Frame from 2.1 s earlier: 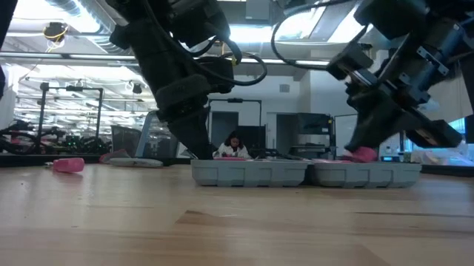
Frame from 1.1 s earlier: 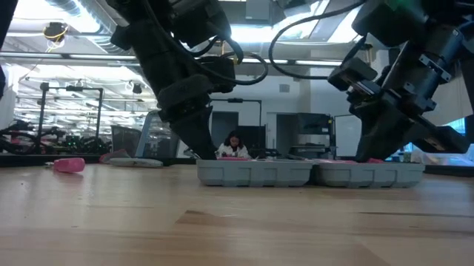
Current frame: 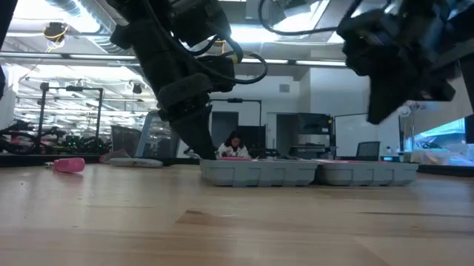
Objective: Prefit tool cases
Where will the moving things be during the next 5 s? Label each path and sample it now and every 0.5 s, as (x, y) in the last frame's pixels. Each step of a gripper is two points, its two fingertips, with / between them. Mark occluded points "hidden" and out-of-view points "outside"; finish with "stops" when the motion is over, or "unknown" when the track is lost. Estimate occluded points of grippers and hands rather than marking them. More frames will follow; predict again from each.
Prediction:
grey plastic tool case: (309, 173) (309, 173) (302, 173) (299, 173) (302, 173) (294, 173) (277, 172) stops
robot's left gripper: (212, 165)/(212, 165) (211, 165)/(211, 165) (210, 166)/(210, 166) (210, 166)/(210, 166) (210, 166)/(210, 166) (204, 168)/(204, 168) (205, 143)/(205, 143) (126, 114)/(132, 111) (67, 135)/(93, 136) (55, 159)/(86, 159) (76, 177)/(87, 176)
robot's right gripper: (372, 126)/(374, 127) (378, 160)/(378, 160) (374, 169)/(374, 169) (374, 162)/(374, 162) (363, 163)/(363, 163) (363, 140)/(363, 140) (362, 110)/(362, 110) (359, 109)/(365, 112) (355, 107)/(366, 113) (359, 110)/(370, 116) (361, 111)/(372, 116)

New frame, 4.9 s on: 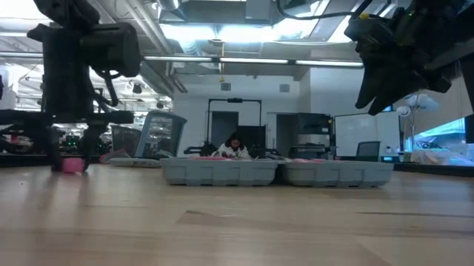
pink-handled tool: (67, 165) (108, 152) hidden hidden hidden hidden hidden hidden hidden (358, 99) (360, 123)
robot's left gripper: (63, 179)/(86, 177) (122, 158)/(128, 156) (183, 73)/(187, 66) (208, 19)/(210, 11) outside outside outside outside outside (166, 56)/(176, 34) (167, 77)/(179, 58)
robot's right gripper: (360, 110)/(370, 116) (351, 102)/(361, 110) (270, 40)/(273, 55) outside/(223, 13) outside outside/(210, 1) outside outside outside (311, 77)/(314, 81) (334, 133)/(339, 136)

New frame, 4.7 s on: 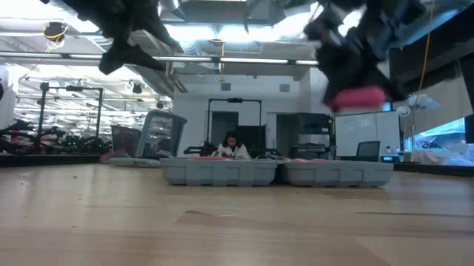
grey plastic tool case: (277, 172) (277, 172) (285, 173) (295, 173) (304, 174) (304, 174) (304, 174) (293, 174) (293, 174) (294, 173) (301, 173)
pink-handled tool: (358, 99) (362, 139) (367, 152) (372, 159) (376, 165) (376, 165) (376, 165) (368, 164) hidden hidden hidden
robot's left gripper: (166, 68)/(177, 49) (167, 78)/(179, 60) (167, 78)/(179, 60) (166, 78)/(179, 60) (183, 114)/(195, 101) (211, 121)/(212, 121) (233, 162)/(233, 162) (232, 165)/(232, 165) (230, 167)/(230, 167) (230, 155)/(230, 155) (181, 135)/(181, 135)
robot's right gripper: (326, 105)/(330, 109) (333, 145)/(338, 148) (328, 161)/(342, 169) (335, 153)/(359, 166) (341, 133)/(359, 144) (353, 138)/(354, 138) (365, 160)/(365, 160) (354, 162)/(354, 162) (364, 152)/(364, 152) (363, 154)/(363, 154) (381, 144)/(381, 144)

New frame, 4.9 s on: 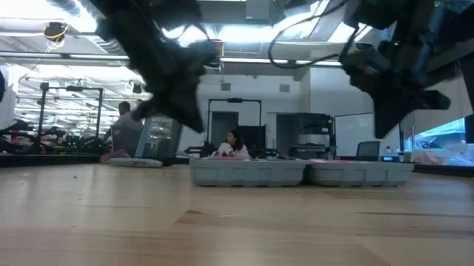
grey plastic tool case: (301, 173) (300, 173) (298, 173) (298, 168) (300, 159) (300, 150) (286, 145) (273, 139) (254, 137) (237, 140) (243, 154)
robot's left gripper: (203, 131)/(203, 131) (156, 168)/(156, 168) (188, 179)/(188, 179) (192, 164)/(192, 164) (198, 145)/(198, 145) (201, 130)/(201, 130) (193, 136)/(193, 136) (195, 124)/(195, 124) (211, 112)/(211, 112) (216, 111)/(216, 111) (220, 130)/(220, 130)
robot's right gripper: (377, 139)/(377, 139) (384, 174)/(384, 174) (371, 187)/(371, 187) (363, 184)/(363, 184) (366, 186)/(366, 186) (367, 191)/(367, 191) (355, 190)/(355, 190) (340, 189)/(340, 189) (313, 188)/(313, 188) (287, 173)/(287, 173) (301, 152)/(301, 152)

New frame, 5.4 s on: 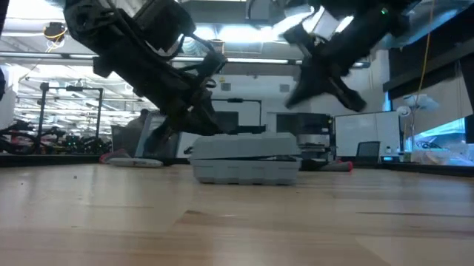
grey plastic tool case: (245, 159) (244, 159) (235, 160) (232, 160) (223, 160) (224, 160) (220, 160) (214, 160) (199, 160) (186, 160) (181, 160)
robot's left gripper: (226, 145)/(226, 145) (229, 148)/(229, 148) (238, 116)/(238, 116) (233, 143)/(233, 143) (207, 162)/(207, 162) (209, 161)/(209, 161) (214, 166)/(214, 166) (216, 166)/(216, 166) (210, 168)/(210, 168) (205, 171)/(205, 171) (198, 141)/(198, 141)
robot's right gripper: (289, 111)/(289, 111) (273, 157)/(273, 157) (277, 166)/(277, 166) (271, 147)/(271, 147) (304, 126)/(304, 126) (311, 160)/(311, 160) (253, 182)/(253, 182) (285, 168)/(285, 168) (272, 170)/(272, 170) (231, 171)/(231, 171) (248, 173)/(248, 173)

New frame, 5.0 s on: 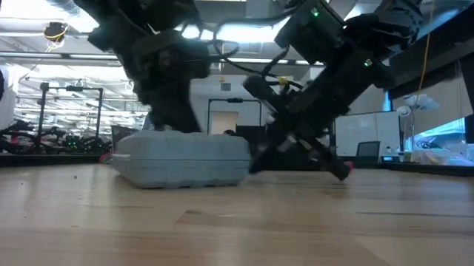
grey plastic tool case: (181, 160) (176, 159) (170, 159) (177, 159) (225, 161) (227, 161) (214, 161) (225, 162) (233, 163) (237, 163) (232, 163)
robot's left gripper: (198, 141)/(198, 141) (164, 101)/(164, 101) (106, 141)/(106, 141) (164, 150)/(164, 150) (207, 134)/(207, 134) (235, 143)/(235, 143) (230, 119)/(230, 119) (220, 154)/(220, 154) (222, 163)/(222, 163) (227, 162)/(227, 162) (231, 165)/(231, 165)
robot's right gripper: (248, 173)/(248, 173) (251, 163)/(251, 163) (249, 162)/(249, 162) (273, 153)/(273, 153) (322, 147)/(322, 147) (313, 152)/(313, 152) (312, 158)/(312, 158) (311, 157)/(311, 157) (303, 173)/(303, 173) (293, 175)/(293, 175) (292, 181)/(292, 181)

